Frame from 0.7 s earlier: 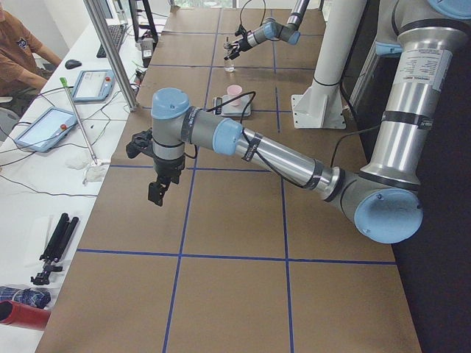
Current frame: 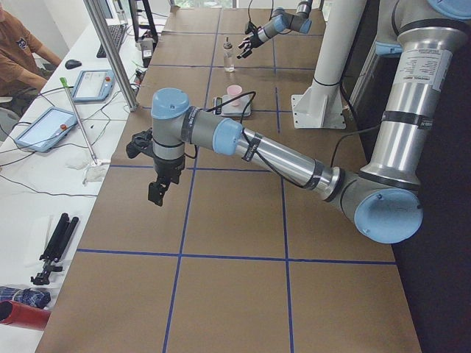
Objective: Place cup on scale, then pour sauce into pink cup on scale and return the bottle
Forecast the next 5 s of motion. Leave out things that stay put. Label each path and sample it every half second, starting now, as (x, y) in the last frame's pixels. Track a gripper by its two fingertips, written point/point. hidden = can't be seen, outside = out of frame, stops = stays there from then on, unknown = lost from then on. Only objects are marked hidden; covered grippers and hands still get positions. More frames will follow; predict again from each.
robot's left gripper: (159, 204)/(175, 184) (159, 203)/(175, 184) (160, 200)/(176, 181) (164, 195)/(179, 175) (173, 204)/(186, 183) (190, 226)/(201, 203) (205, 245)/(213, 219) (207, 262)/(214, 236) stops
robot's right gripper: (245, 55)/(247, 45) (255, 47)/(256, 34) (244, 38)/(244, 23) (221, 26)/(219, 13) (213, 12)/(210, 4) (221, 7)/(218, 2) (227, 8)/(226, 2) (228, 2)/outside (229, 2)/outside stops

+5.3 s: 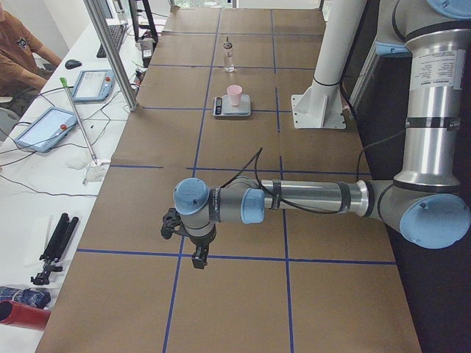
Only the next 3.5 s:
robot's left gripper: (203, 262)/(209, 235) (203, 260)/(207, 234) (196, 258)/(201, 231) stops

